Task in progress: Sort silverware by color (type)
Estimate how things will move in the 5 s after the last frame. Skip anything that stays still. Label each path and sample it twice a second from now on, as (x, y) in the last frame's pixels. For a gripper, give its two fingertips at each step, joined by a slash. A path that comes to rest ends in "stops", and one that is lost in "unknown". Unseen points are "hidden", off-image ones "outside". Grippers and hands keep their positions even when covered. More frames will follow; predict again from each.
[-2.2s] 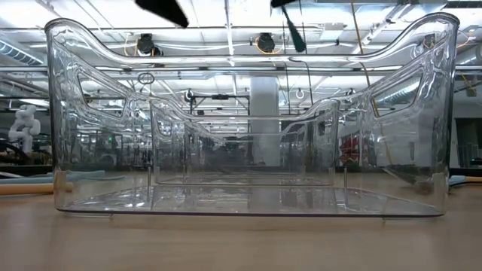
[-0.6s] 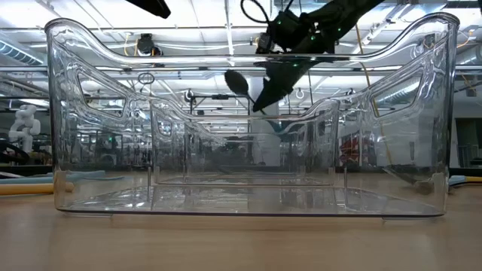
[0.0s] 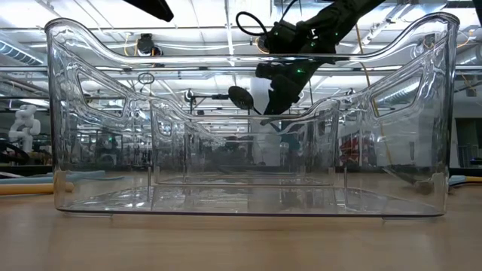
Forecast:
teal spoon: (261, 117) (248, 154) (242, 166) stops
teal spoon: (435, 178) (435, 178) (435, 178) (435, 178) (435, 178) (435, 178) (435, 178) (435, 178) (435, 178) (435, 178) (434, 169)
robot's left gripper: (173, 19)/(167, 17) (175, 22)/(170, 19) (175, 22)/(170, 20) (178, 23)/(173, 21) (179, 23)/(174, 21) (181, 26)/(176, 24) (182, 24)/(179, 21) (189, 16)/(187, 10) (192, 14)/(190, 10) (199, 24)/(199, 21) (200, 25)/(199, 22)
robot's right gripper: (261, 119)/(261, 119) (260, 118)/(260, 119) (256, 85)/(257, 87) (307, 28)/(303, 33) (382, 70)/(374, 70) (438, 110)/(430, 112) (456, 145)/(445, 142) (460, 149)/(453, 146) (480, 179)/(474, 173) (479, 179)/(478, 179) (468, 160)/(467, 159)

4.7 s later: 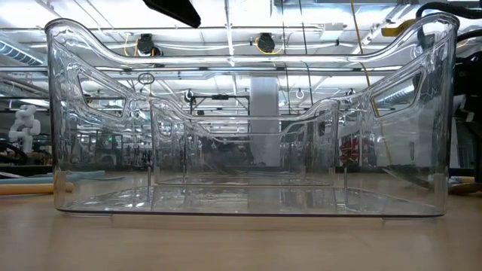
teal spoon: (435, 178) (432, 163) (431, 138) (427, 113) (424, 104) (419, 94) (405, 72) (378, 66) (351, 59) (328, 63) (306, 66)
robot's left gripper: (200, 25)/(199, 22) (200, 25)/(199, 21) (199, 25)/(199, 21) (201, 23)/(201, 19) (202, 22)/(202, 18) (203, 28)/(203, 24) (205, 43)/(205, 41) (203, 33)/(203, 29) (201, 30)/(199, 27) (201, 30)/(198, 28) (202, 22)/(197, 22)
robot's right gripper: (478, 177)/(477, 176) (466, 147)/(465, 147) (451, 125)/(451, 125) (439, 97)/(438, 96) (435, 95)/(434, 94) (435, 95)/(435, 94) (411, 65)/(411, 65) (382, 57)/(382, 57) (345, 55)/(344, 55) (320, 52)/(320, 52) (303, 63)/(303, 62)

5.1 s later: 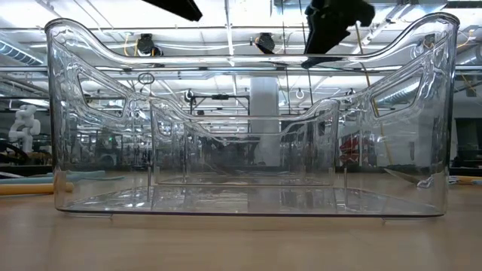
teal spoon: (303, 66) (279, 68) (261, 67) (255, 70) (255, 87) (248, 114) (245, 121) (243, 129) (242, 140) (242, 143) (240, 146)
robot's left gripper: (201, 17)/(196, 17) (171, 21)/(168, 20) (152, 32)/(148, 30) (154, 29)/(150, 27) (154, 29)/(150, 27) (155, 31)/(152, 29) (155, 31)/(152, 29) (155, 31)/(152, 29) (156, 31)/(153, 29) (160, 36)/(158, 35) (160, 36)/(158, 35)
robot's right gripper: (300, 63)/(300, 63) (272, 68)/(272, 68) (249, 61)/(249, 61) (247, 62)/(247, 62) (246, 83)/(246, 83) (244, 112)/(244, 112) (245, 121)/(245, 120) (245, 124)/(245, 124) (247, 139)/(247, 139) (247, 138)/(247, 138) (242, 136)/(242, 136)

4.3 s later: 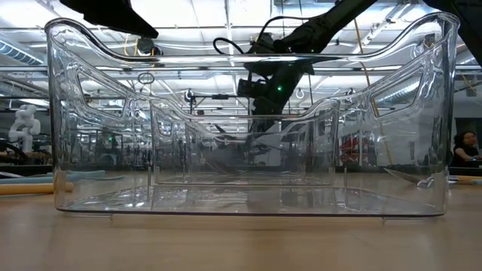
teal spoon: (242, 142) (241, 145) (240, 149) (238, 152) (240, 168) stops
robot's left gripper: (159, 35)/(157, 34) (160, 36)/(158, 35) (160, 36)/(158, 35) (160, 36)/(157, 35) (159, 37)/(157, 35) (157, 42)/(155, 40) (139, 68)/(138, 65) (114, 99)/(116, 97) (91, 131)/(93, 135) (79, 130)/(80, 133) (52, 139)/(53, 141)
robot's right gripper: (247, 138)/(247, 138) (243, 136)/(243, 136) (243, 148)/(243, 148) (242, 149)/(242, 148) (242, 144)/(242, 143) (247, 89)/(247, 90) (292, 48)/(288, 50) (332, 50)/(326, 53) (335, 48)/(329, 51) (333, 46)/(328, 50) (332, 45)/(326, 48)

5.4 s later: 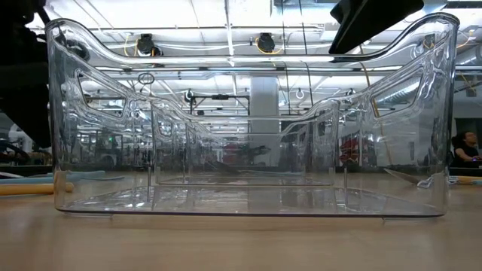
teal spoon: (57, 178) (57, 178) (57, 178) (57, 178) (57, 178) (58, 178) (64, 176) (68, 158) (84, 111) (133, 65) (178, 30)
robot's left gripper: (47, 145)/(50, 146) (47, 149)/(52, 151) (45, 166)/(48, 171) (48, 181)/(50, 186) (45, 182)/(47, 188) (43, 186)/(44, 189) (44, 187)/(44, 187) (63, 161)/(63, 161) (94, 110)/(95, 110) (140, 48)/(140, 48) (182, 32)/(182, 31)
robot's right gripper: (332, 45)/(326, 48) (330, 43)/(324, 46) (330, 43)/(324, 46) (329, 43)/(324, 46) (328, 41)/(322, 45) (328, 41)/(322, 44) (327, 41)/(322, 44) (327, 40)/(322, 44) (324, 39)/(319, 42) (311, 35)/(308, 38) (294, 19)/(291, 25)

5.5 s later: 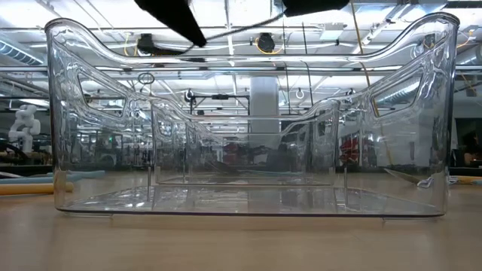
teal spoon: (205, 40) (236, 46) (240, 45) (241, 46) (242, 45) (242, 46) (246, 61) (249, 77) (244, 88) (242, 78) (242, 146)
robot's left gripper: (205, 46)/(205, 46) (236, 48)/(236, 48) (240, 48)/(240, 48) (241, 49)/(241, 49) (241, 48)/(241, 48) (241, 48)/(241, 46) (217, 21)/(214, 24) (179, 21)/(178, 22) (160, 42)/(160, 42) (158, 57)/(159, 59) (156, 53)/(157, 54)
robot's right gripper: (279, 0)/(281, 11) (285, 6)/(285, 18) (292, 37)/(290, 41) (290, 39)/(290, 42) (291, 40)/(290, 41) (291, 41)/(290, 42) (291, 51)/(290, 51) (282, 70)/(282, 69) (268, 82)/(268, 83) (264, 70)/(265, 71) (265, 92)/(265, 93)

